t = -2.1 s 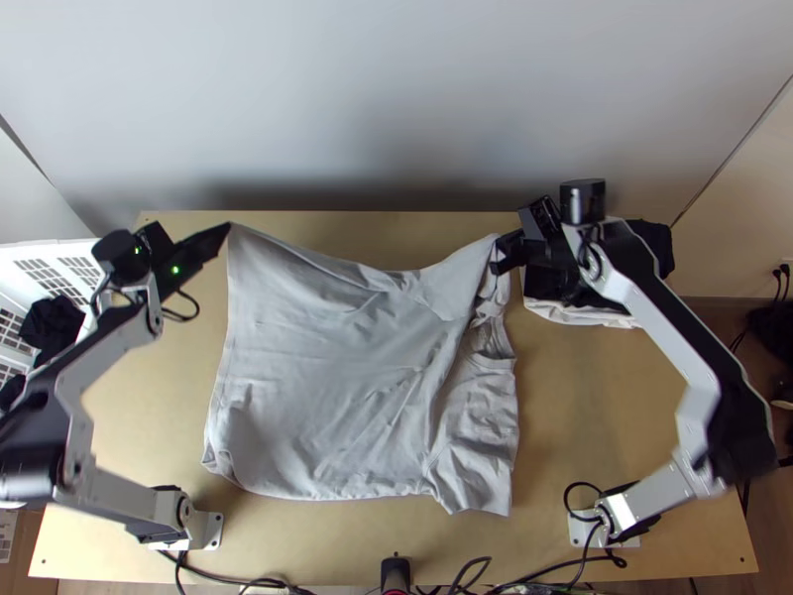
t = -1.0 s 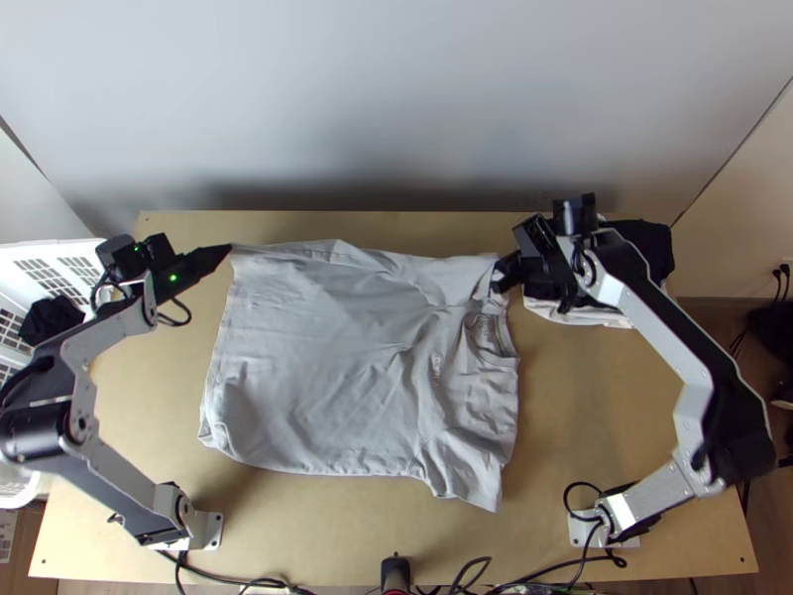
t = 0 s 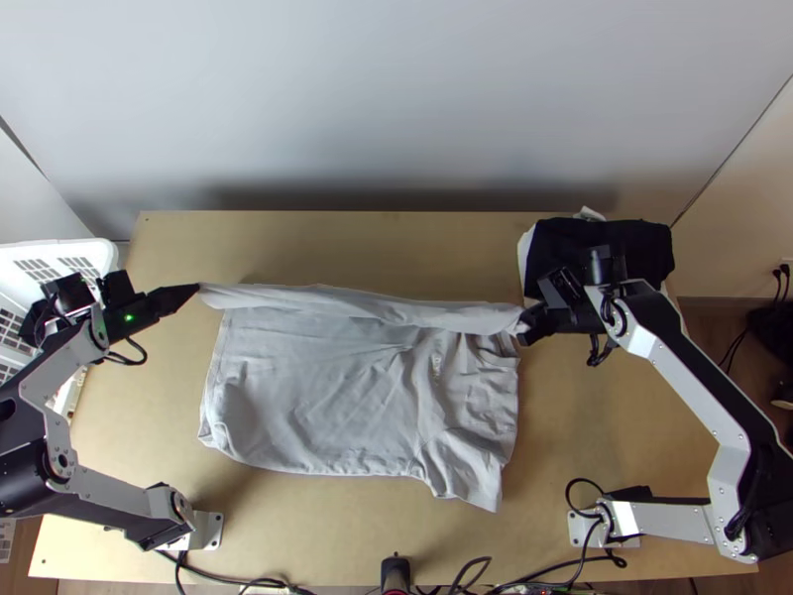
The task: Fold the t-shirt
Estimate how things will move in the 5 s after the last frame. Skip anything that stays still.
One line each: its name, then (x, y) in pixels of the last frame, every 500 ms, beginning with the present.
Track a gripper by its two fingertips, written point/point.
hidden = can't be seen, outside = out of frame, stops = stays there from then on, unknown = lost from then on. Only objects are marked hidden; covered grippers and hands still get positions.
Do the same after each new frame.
robot's left gripper: (199, 289)/(199, 289) (208, 312)/(208, 312) (210, 333)/(224, 331) (199, 329)/(217, 337) (213, 332)/(227, 349) (209, 330)/(224, 346) (200, 333)/(216, 347) (188, 337)/(204, 348) (189, 337)/(205, 348) (184, 350)/(201, 360) (199, 403)/(218, 409)
robot's right gripper: (518, 316)/(518, 315) (515, 351)/(516, 350) (505, 379)/(525, 367) (491, 421)/(506, 383) (486, 524)/(472, 474) (485, 531)/(468, 484) (474, 497)/(473, 495) (498, 508)/(486, 466) (498, 510)/(487, 471) (480, 485)/(479, 484) (473, 482)/(472, 482)

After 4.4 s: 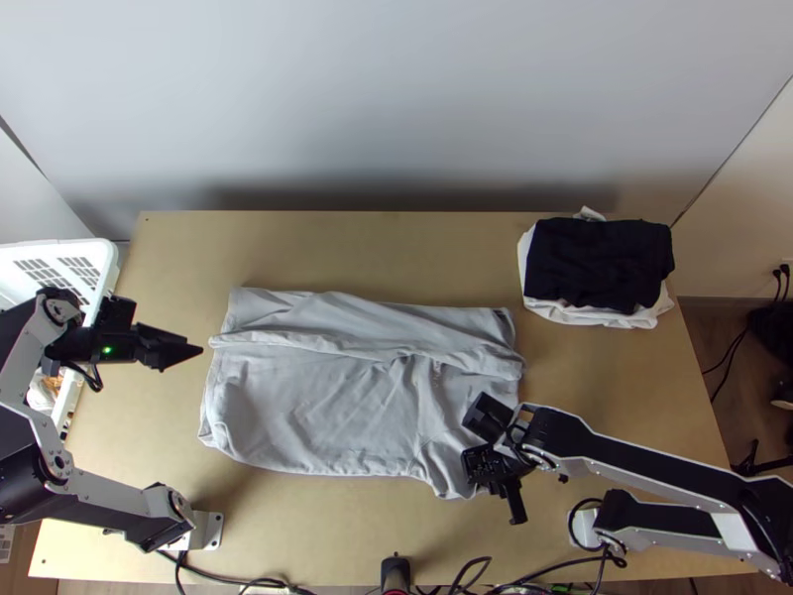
light grey t-shirt: (363, 389) (363, 389) (363, 388) (363, 384) (364, 377) (364, 371) (364, 360) (362, 350) (363, 343) stops
robot's left gripper: (187, 343)/(203, 353) (188, 393)/(207, 399) (215, 430)/(236, 437) (219, 433)/(225, 436) (226, 403)/(226, 403) (217, 374)/(217, 374) (207, 362)/(207, 362) (213, 346)/(213, 346) (217, 321)/(217, 321) (238, 311)/(238, 311) (241, 314)/(241, 314)
robot's right gripper: (480, 485)/(480, 484) (475, 483)/(475, 482) (471, 482)/(471, 482) (467, 480)/(467, 479) (459, 460)/(458, 460) (474, 439)/(474, 438) (493, 412)/(493, 412) (496, 387)/(496, 386) (497, 364)/(497, 364) (488, 348)/(489, 347) (483, 341)/(512, 327)

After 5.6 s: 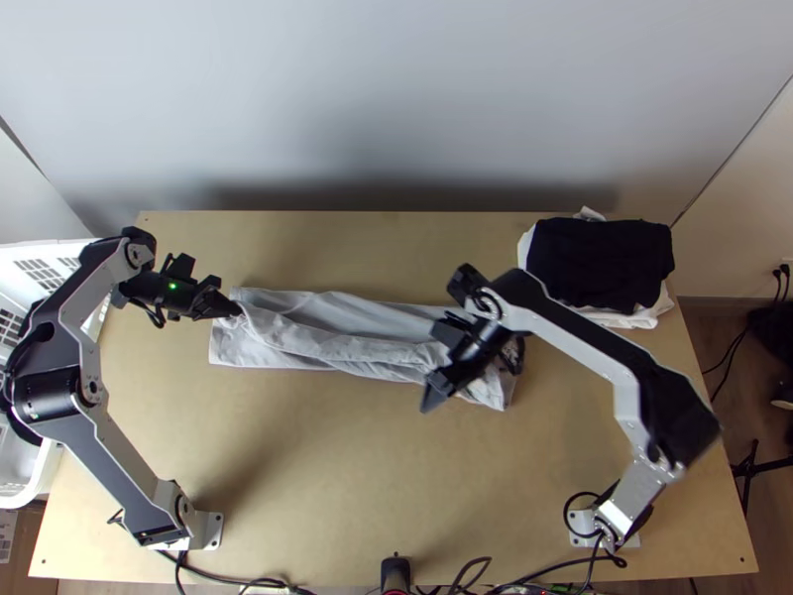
robot's left gripper: (239, 315)/(239, 315) (226, 316)/(226, 316) (225, 317)/(225, 317) (220, 315)/(220, 315) (223, 317)/(223, 317) (225, 321)/(225, 321) (220, 323)/(236, 307) (212, 323)/(227, 306) (240, 351)/(263, 346) (260, 331)/(283, 327) (260, 283)/(279, 268)
robot's right gripper: (418, 415)/(442, 400) (397, 348)/(422, 328) (432, 414)/(452, 379) (427, 403)/(444, 367) (418, 368)/(439, 335) (414, 344)/(440, 314) (425, 320)/(459, 298) (383, 327)/(416, 313) (346, 349)/(378, 343) (349, 340)/(381, 334) (348, 324)/(380, 313)

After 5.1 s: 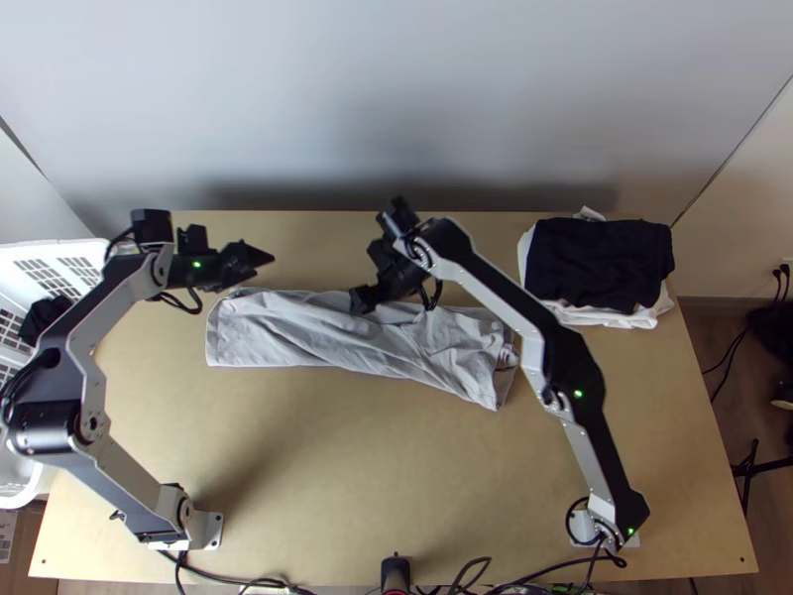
light grey t-shirt: (365, 340) (365, 340) (365, 340) (365, 340) (366, 340) (368, 340) (384, 341) (392, 340) (394, 338) (405, 339) (422, 340)
robot's left gripper: (255, 275)/(273, 259) (210, 284)/(229, 266) (196, 323)/(219, 304) (209, 331)/(226, 311) (204, 342)/(225, 326) (221, 340)/(241, 324) (282, 326)/(292, 319) (293, 310)/(294, 309) (295, 303)/(296, 302) (326, 310)/(327, 310) (377, 307)/(378, 307)
robot's right gripper: (344, 315)/(377, 302) (321, 305)/(354, 294) (325, 329)/(357, 325) (335, 336)/(366, 335) (339, 334)/(371, 334) (342, 331)/(374, 330) (353, 318)/(384, 320) (372, 295)/(402, 300) (396, 282)/(427, 286) (440, 284)/(471, 289) (497, 295)/(528, 303)

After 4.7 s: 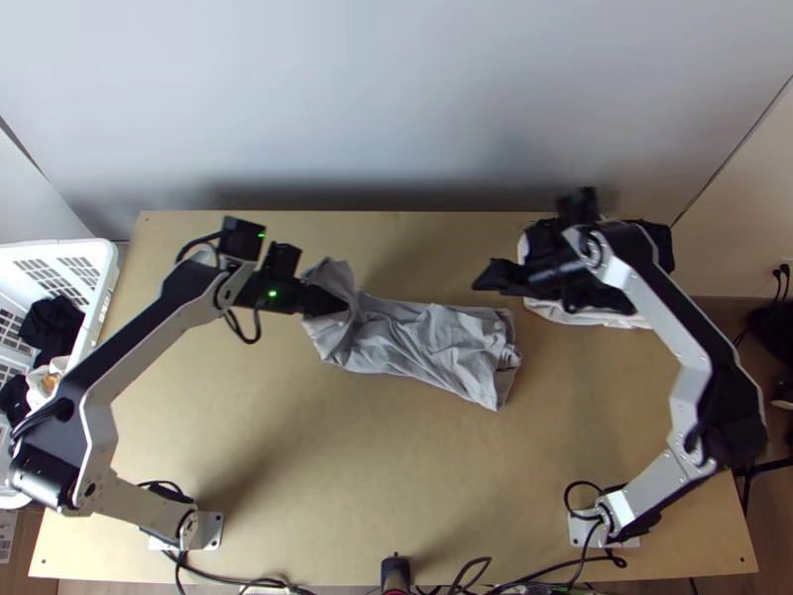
light grey t-shirt: (411, 340) (429, 340) (442, 347) (449, 350) (452, 350) (458, 348) stops
robot's left gripper: (344, 310)/(345, 311) (400, 309)/(401, 309) (451, 332)/(452, 333) (485, 368)/(486, 369) (490, 368)/(516, 384) (500, 322)/(531, 330) (453, 314)/(485, 327) (388, 309)/(416, 327) (369, 302)/(397, 319) (369, 302)/(398, 319) (372, 308)/(401, 325)
robot's right gripper: (467, 286)/(497, 292) (511, 300)/(542, 309) (536, 303)/(566, 315) (552, 305)/(581, 319) (554, 306)/(583, 320) (549, 312)/(579, 326) (518, 316)/(547, 325) (454, 328)/(478, 336) (471, 327)/(502, 327) (496, 309)/(532, 307) (523, 326)/(548, 338)

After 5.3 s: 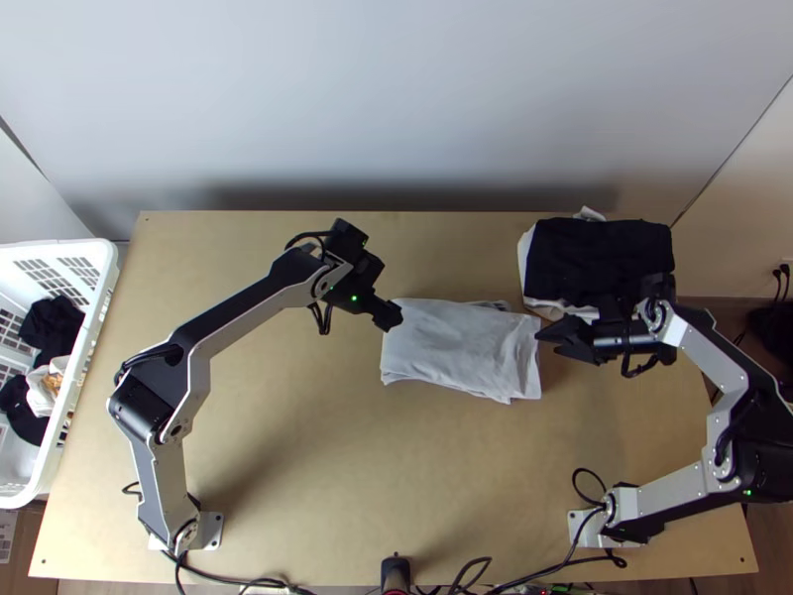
light grey t-shirt: (461, 348) (461, 348) (455, 346) (445, 326) (449, 295) (502, 227) (536, 207) (582, 221) (583, 225) (583, 229) (584, 232)
robot's left gripper: (374, 308)/(402, 326) (372, 309)/(400, 328) (373, 311)/(401, 330) (366, 310)/(395, 328) (359, 302)/(389, 319) (355, 297)/(387, 311) (350, 295)/(381, 309) (345, 295)/(377, 308) (344, 294)/(375, 307) stops
robot's right gripper: (532, 335)/(553, 350) (523, 341)/(537, 358) (475, 341)/(490, 355) (447, 342)/(450, 342) (470, 284)/(475, 282) (512, 218)/(517, 216) (556, 193)/(560, 194) (596, 211)/(598, 212) (607, 215)/(609, 216) (595, 199)/(597, 199) (605, 228)/(607, 230)

